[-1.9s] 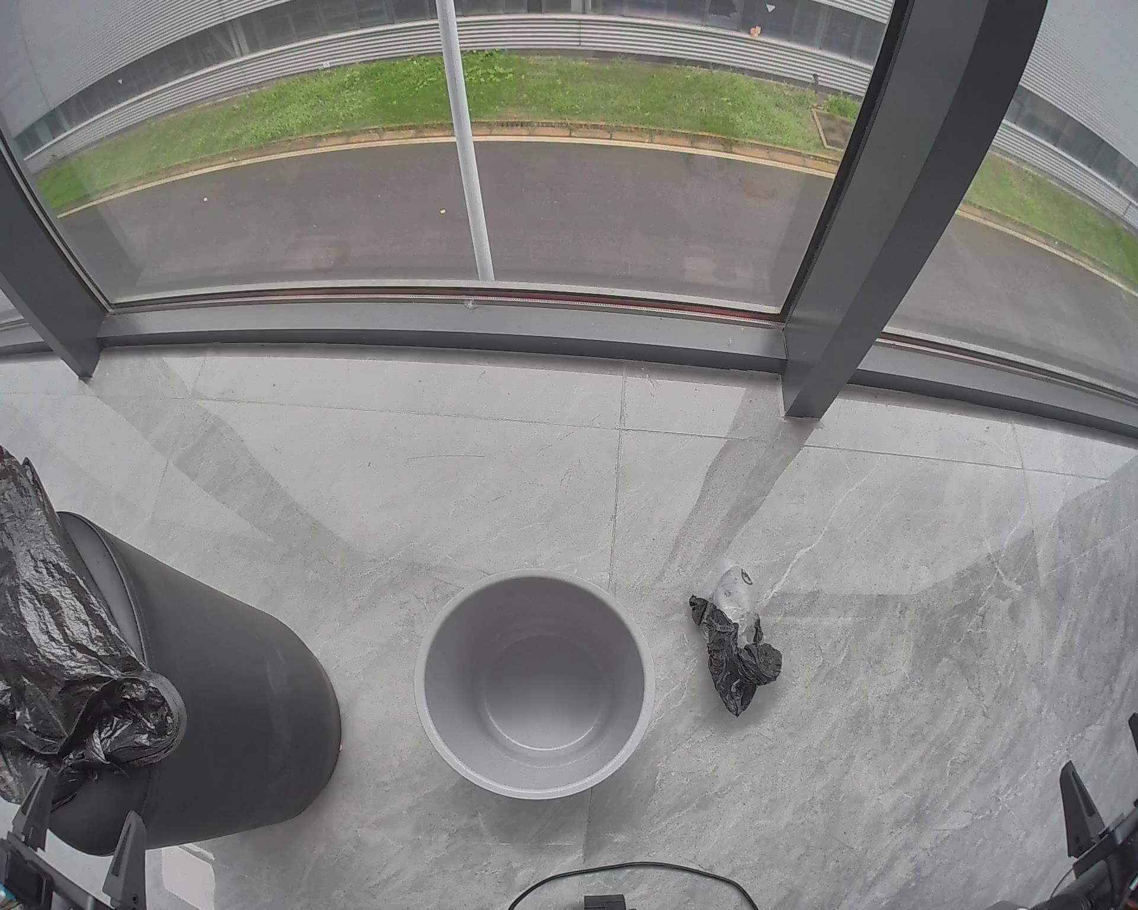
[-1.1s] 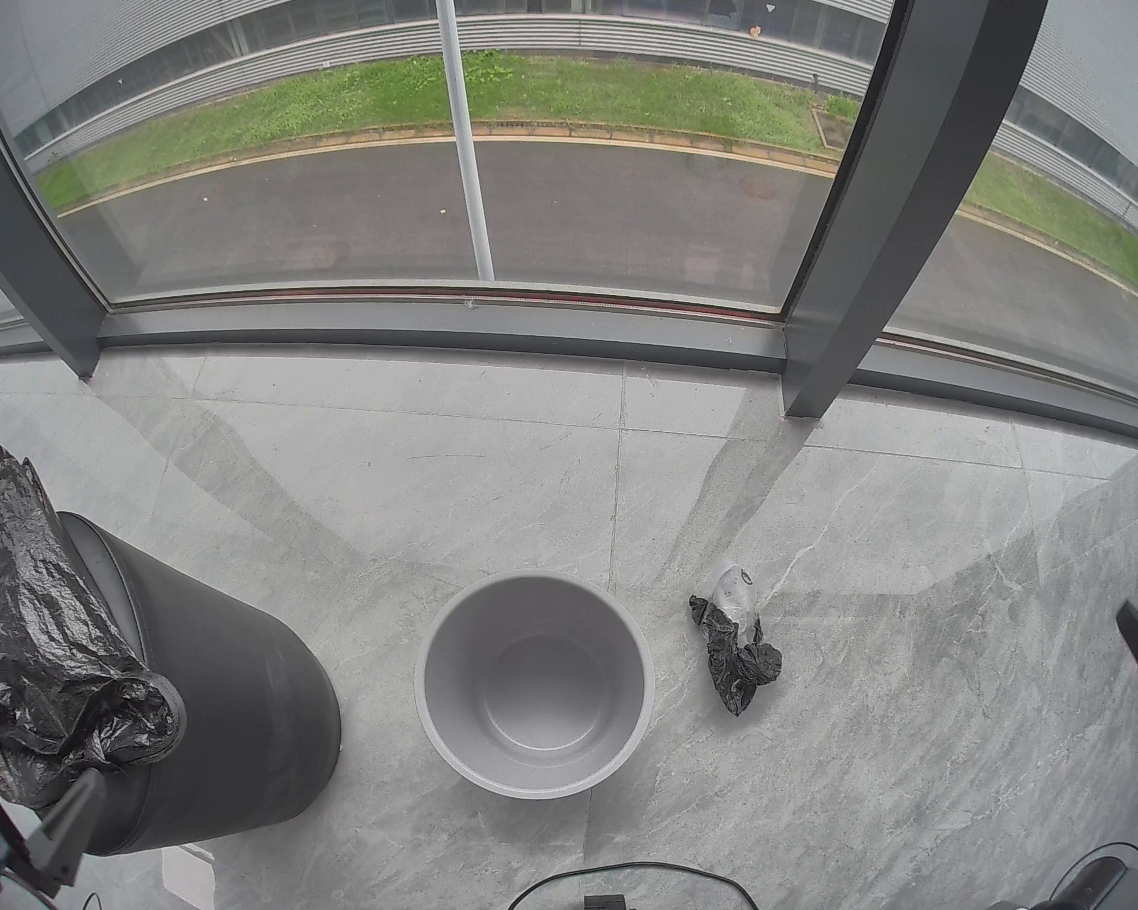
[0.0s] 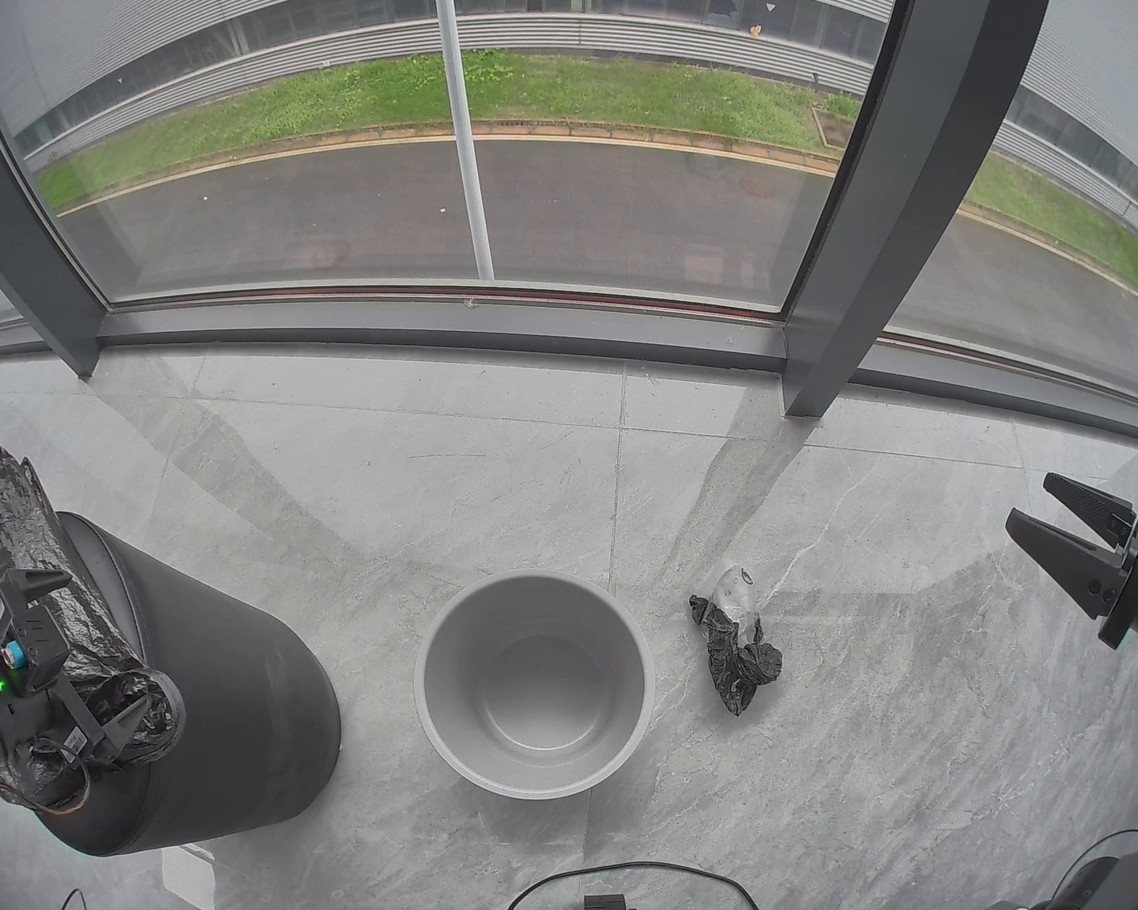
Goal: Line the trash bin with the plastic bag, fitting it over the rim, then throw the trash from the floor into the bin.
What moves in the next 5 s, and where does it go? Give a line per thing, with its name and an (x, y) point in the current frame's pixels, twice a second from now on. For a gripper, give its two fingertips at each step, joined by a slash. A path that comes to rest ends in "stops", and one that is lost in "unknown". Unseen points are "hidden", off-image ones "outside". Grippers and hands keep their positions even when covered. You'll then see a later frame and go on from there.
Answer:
black plastic bin liner: (64, 650) (64, 650) (63, 646) (61, 642) (62, 617) (68, 515) (169, 398) (203, 355) (215, 330) (224, 335) (210, 348)
robot's left gripper: (73, 582)/(148, 695) (73, 606)/(144, 713) (88, 578)/(157, 680) (128, 631)/(138, 646) (124, 558)/(128, 562) (79, 318)/(81, 315) (102, 200)/(100, 193) (121, 103)/(118, 94) (136, 100)/(132, 91) (142, 107)/(139, 97) (98, 151)/(93, 140)
robot's right gripper: (1019, 516)/(1051, 482) (1013, 521)/(1047, 487) (1009, 526)/(1044, 491) (1009, 525)/(1044, 490) (1012, 517)/(1046, 483) (934, 487)/(977, 442) (702, 472)/(789, 413) (552, 567)/(668, 491) (370, 704)/(508, 613) (364, 615)/(498, 553) (373, 593)/(501, 541)

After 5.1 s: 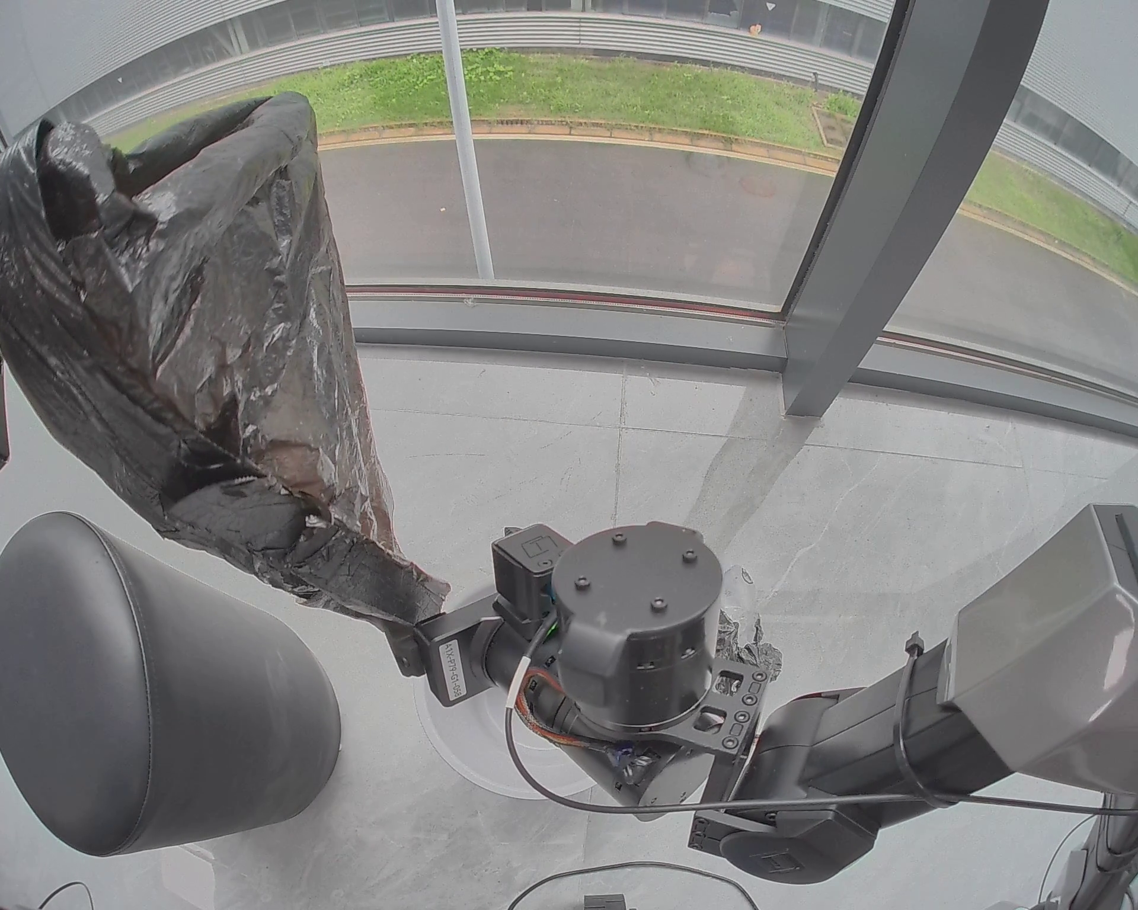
black plastic bin liner: (206, 350) (212, 369) (283, 432) (434, 543) (533, 653) (552, 714) (539, 715) (532, 715) (519, 706) (509, 702) (499, 700)
robot's left gripper: (95, 153)/(90, 142) (88, 153)/(83, 142) (122, 209)/(117, 200) (214, 371)/(216, 369) (270, 637)/(272, 636) (286, 734)/(287, 734) (313, 736)/(315, 736) (353, 706)/(356, 706) (375, 705)/(378, 704) (370, 690)/(372, 689) (363, 659)/(366, 658)
robot's right gripper: (378, 586)/(505, 537) (440, 566)/(445, 564) (530, 612)/(535, 609) (687, 627)/(691, 623) (844, 583)/(846, 581) (785, 626)/(788, 625) (733, 652)/(737, 651) (710, 645)/(714, 645) (664, 635)/(668, 634) (634, 667)/(638, 667) (607, 666)/(611, 665)

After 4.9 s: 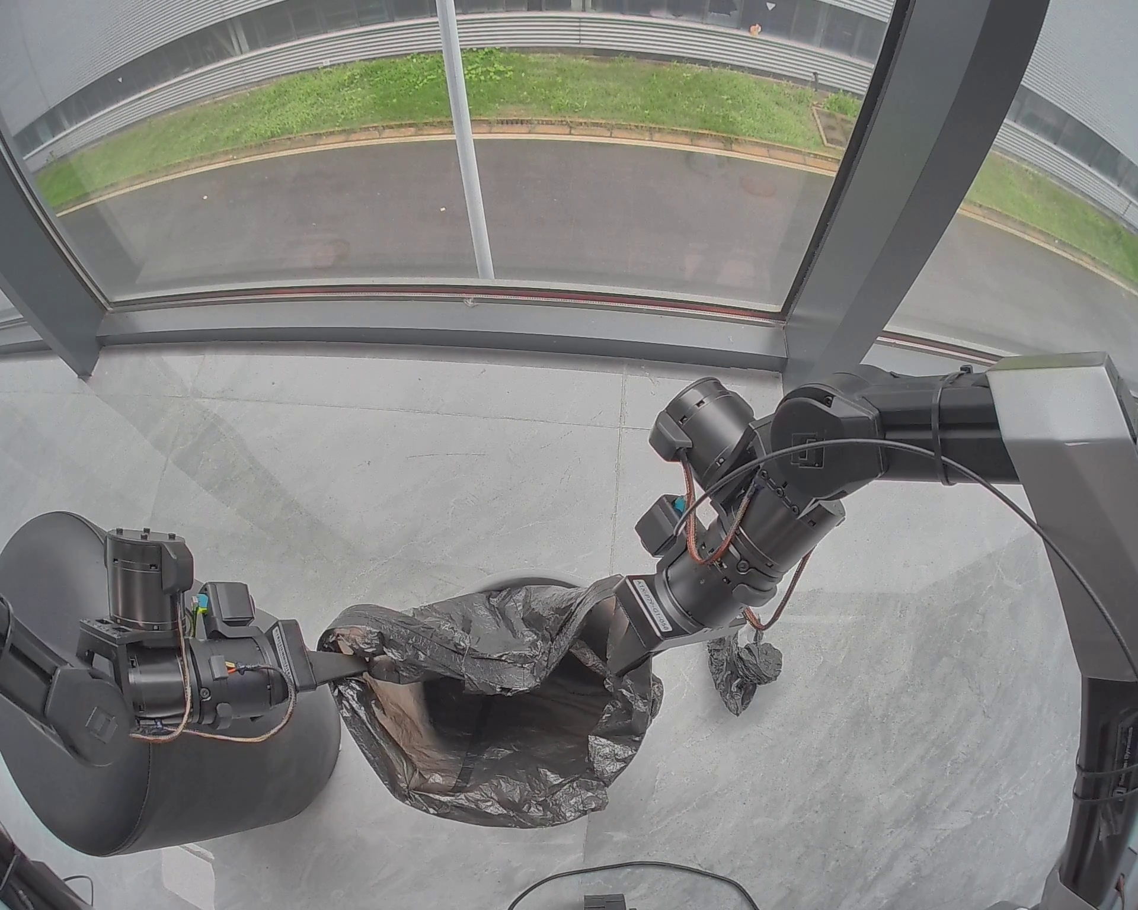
black plastic bin liner: (500, 700) (496, 699) (501, 718) (515, 727) (530, 730) (531, 730) (532, 730) (531, 725) (526, 718) stops
robot's left gripper: (365, 667)/(368, 666) (366, 647)/(369, 645) (378, 679)/(380, 677) (397, 687)/(399, 685) (419, 711)/(421, 710) (422, 744)/(424, 742) (429, 729)/(432, 728) (429, 721)/(431, 720) (428, 700)/(430, 699) (429, 697)/(431, 695) (436, 689)/(438, 687)
robot's right gripper: (614, 669)/(618, 669) (598, 671)/(602, 670) (614, 715)/(618, 714) (637, 736)/(640, 735) (659, 753)/(662, 752) (662, 756)/(666, 754) (656, 738)/(659, 737) (650, 727)/(656, 725) (616, 719)/(699, 693) (567, 657)/(656, 623) (537, 707)/(615, 646)

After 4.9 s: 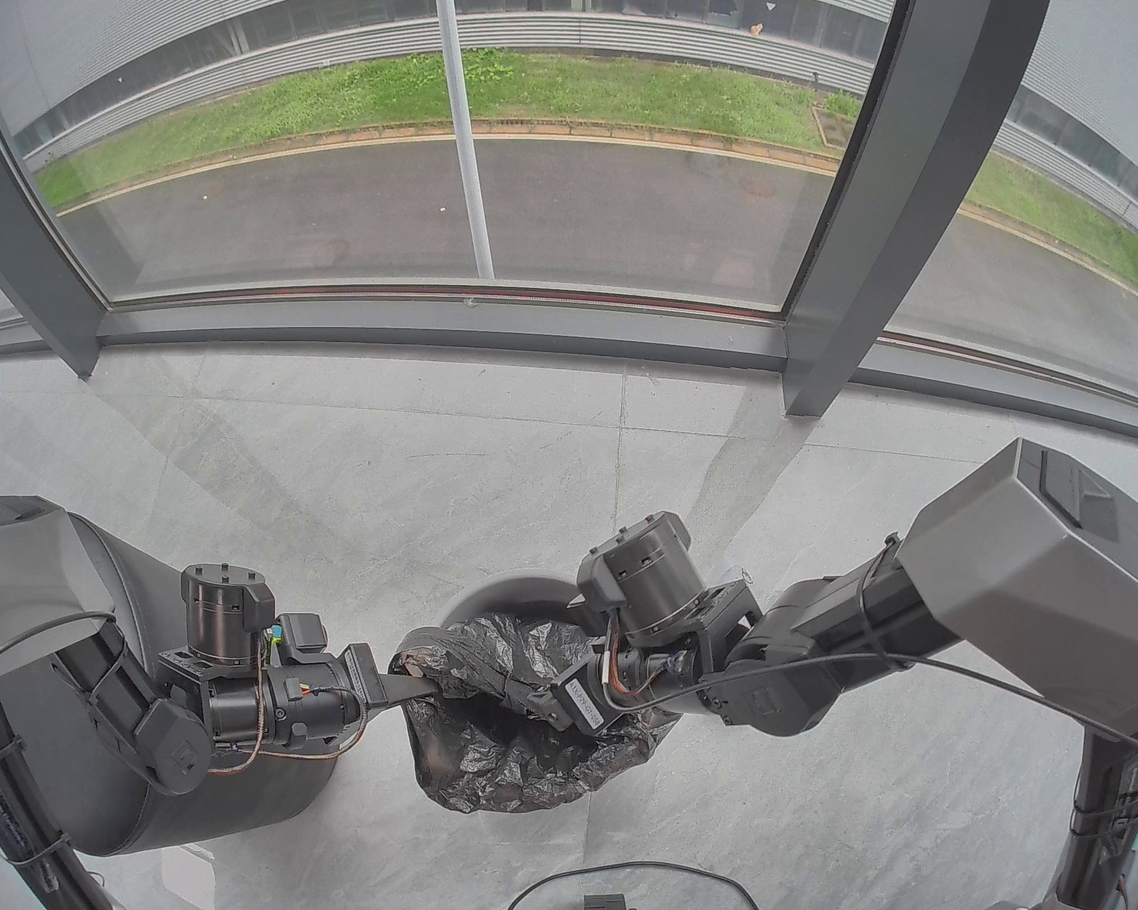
black plastic bin liner: (526, 711) (526, 707) (525, 706) (525, 706) (525, 702) (528, 694) (531, 686) (529, 669) stops
robot's left gripper: (434, 690)/(437, 688) (437, 684)/(439, 683) (434, 678)/(436, 676) (434, 678)/(436, 676) (434, 680)/(436, 678) (431, 670)/(433, 668) (426, 660)/(428, 658) (416, 629)/(418, 627) (412, 612)/(414, 610) stops
robot's right gripper: (538, 696)/(617, 636) (533, 750)/(605, 682) (537, 729)/(603, 665) (556, 705)/(599, 665) (574, 668)/(578, 666) (588, 616)/(591, 613) (613, 578)/(616, 576) (615, 564)/(618, 561) (605, 558)/(609, 556) stops

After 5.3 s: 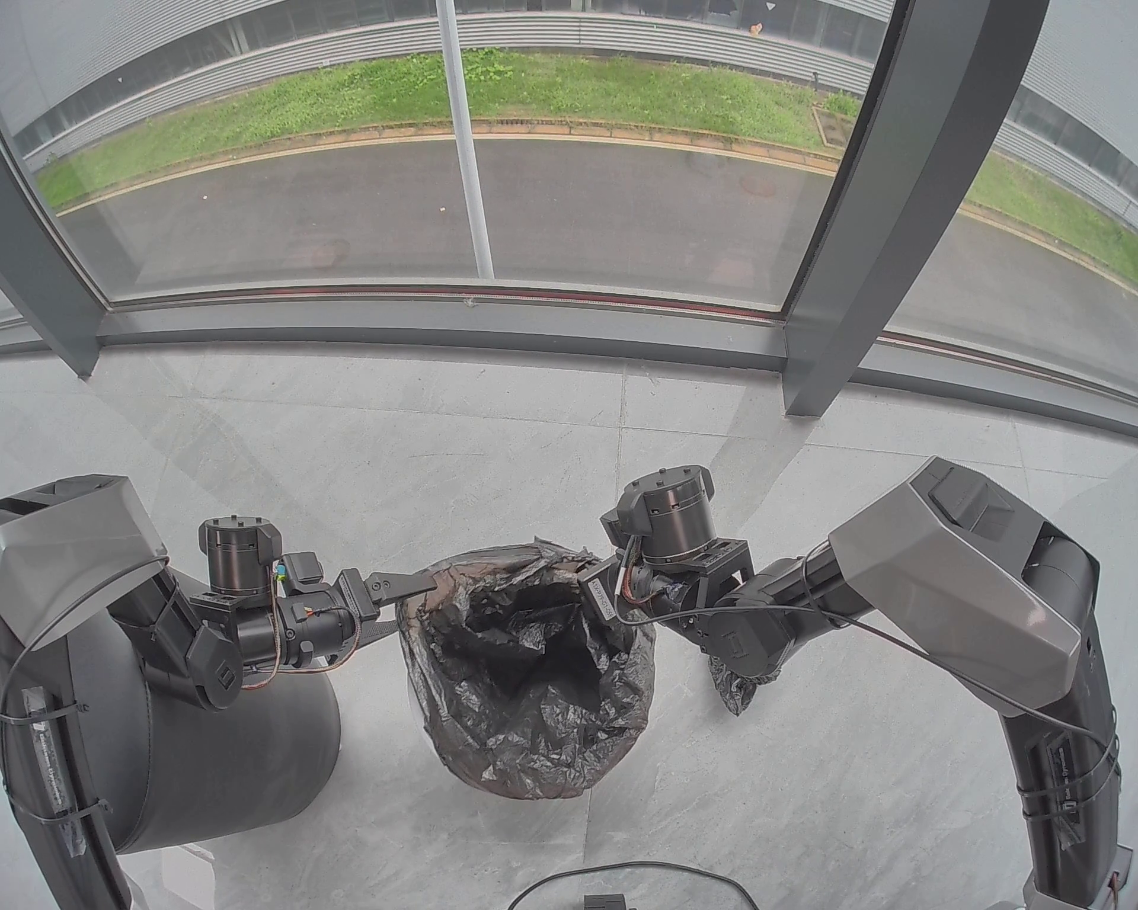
robot's left gripper: (400, 627)/(433, 586) (399, 629)/(435, 585) (386, 619)/(426, 581) (385, 629)/(424, 591) (376, 616)/(417, 573) (338, 599)/(382, 551) (337, 596)/(382, 551) (344, 612)/(390, 568) (347, 618)/(394, 574) (349, 621)/(395, 578) (351, 627)/(398, 583)
robot's right gripper: (592, 564)/(621, 546) (564, 564)/(642, 519) (566, 542)/(648, 498) (567, 563)/(647, 517) (600, 548)/(680, 510) (662, 587)/(739, 557) (670, 545)/(747, 525) (691, 546)/(762, 534) (678, 558)/(748, 551) (679, 566)/(748, 560) (687, 603)/(754, 594)

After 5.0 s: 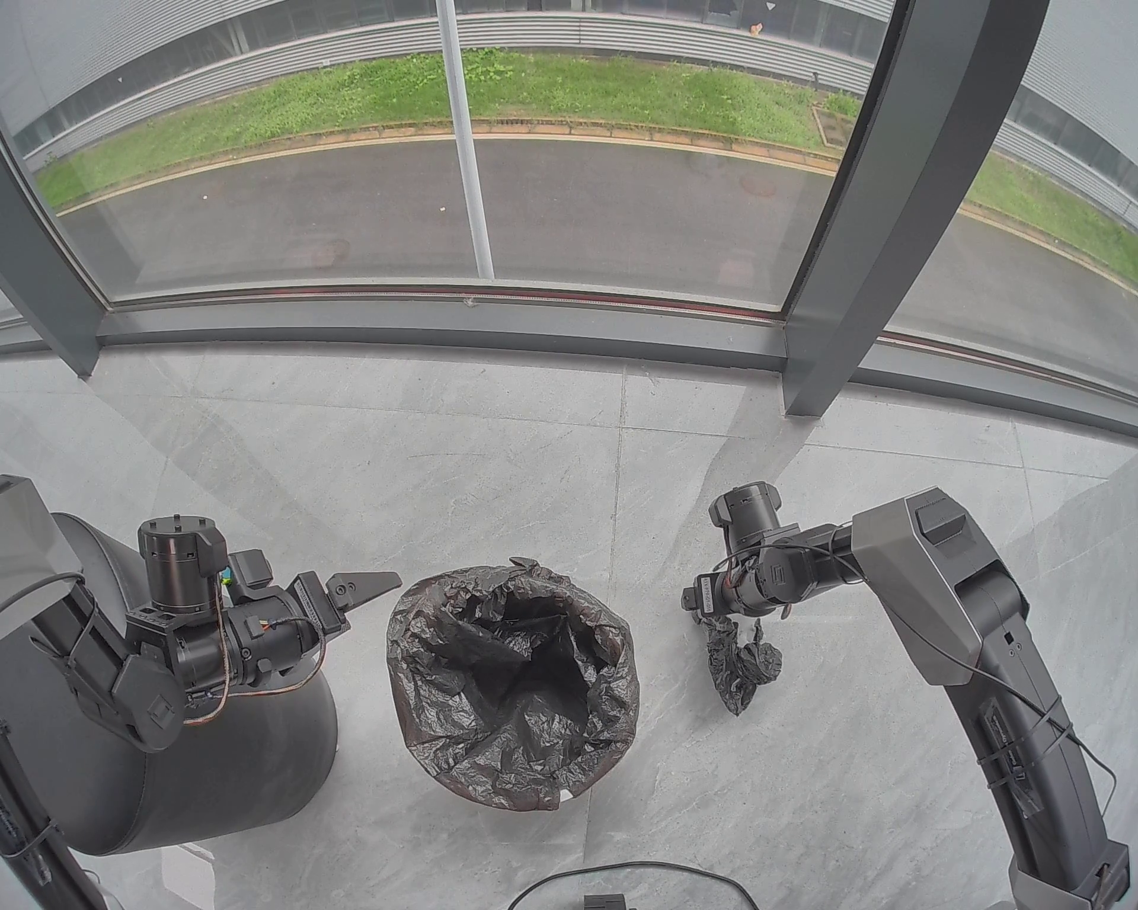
black plastic bin liner: (512, 684) (512, 684) (512, 684) (512, 684) (512, 684) (512, 684) (512, 684) (514, 688) (514, 688) (532, 678) (537, 675)
gray round trash bin: (514, 688) (514, 688) (514, 688) (514, 688) (514, 688) (514, 688) (514, 688) (516, 691) (516, 691) (534, 679) (539, 677)
crumpled black and white trash: (736, 642) (729, 647) (729, 627) (695, 508) (484, 574) (507, 636) (530, 699) (553, 727) (564, 720) stops
robot's left gripper: (351, 627)/(398, 583) (352, 618)/(398, 575) (354, 622)/(399, 579) (347, 614)/(392, 572) (341, 606)/(386, 564) (341, 606)/(386, 564) (341, 607)/(387, 565) stops
robot's right gripper: (687, 603)/(754, 594) (714, 611)/(731, 609) (719, 589)/(724, 589) (681, 460)/(689, 460) (463, 510)/(472, 510) (470, 615)/(478, 614) (510, 651)/(517, 650) (532, 681)/(538, 679) (550, 677)/(560, 675) (501, 658)/(592, 643) (486, 679)/(577, 661)

